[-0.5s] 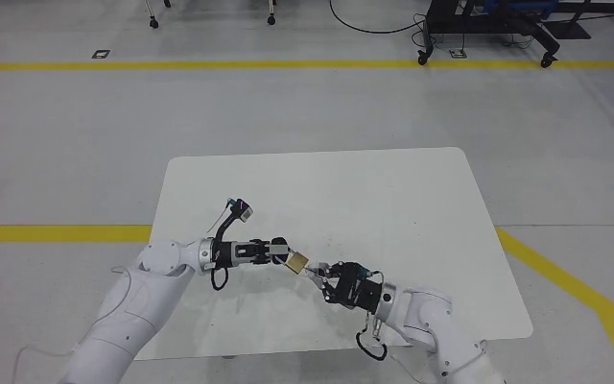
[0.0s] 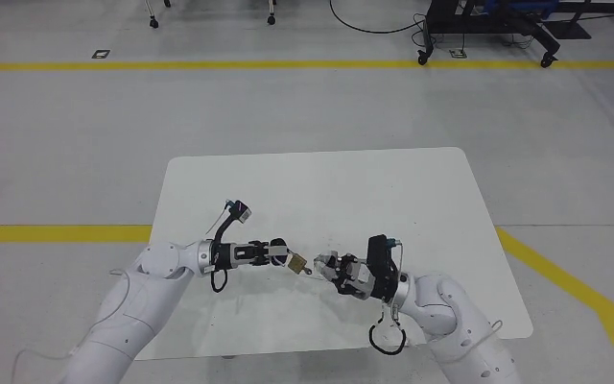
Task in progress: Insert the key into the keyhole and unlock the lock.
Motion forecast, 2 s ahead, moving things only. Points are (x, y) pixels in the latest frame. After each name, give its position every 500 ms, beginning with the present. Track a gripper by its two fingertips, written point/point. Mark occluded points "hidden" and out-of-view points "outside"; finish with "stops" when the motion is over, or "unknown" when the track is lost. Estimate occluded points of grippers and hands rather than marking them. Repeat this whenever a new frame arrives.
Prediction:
brass padlock: (291, 260) (293, 246) (300, 239) stops
small key: (306, 270) (304, 253) (311, 246) stops
robot's left gripper: (289, 250)/(289, 250) (290, 235)/(291, 235) (298, 229)/(299, 229) (273, 213)/(284, 202) (192, 190)/(203, 182)
robot's right gripper: (312, 267)/(313, 264) (314, 300)/(325, 244) (315, 301)/(325, 243) (315, 301)/(325, 243) (386, 245)/(411, 200)

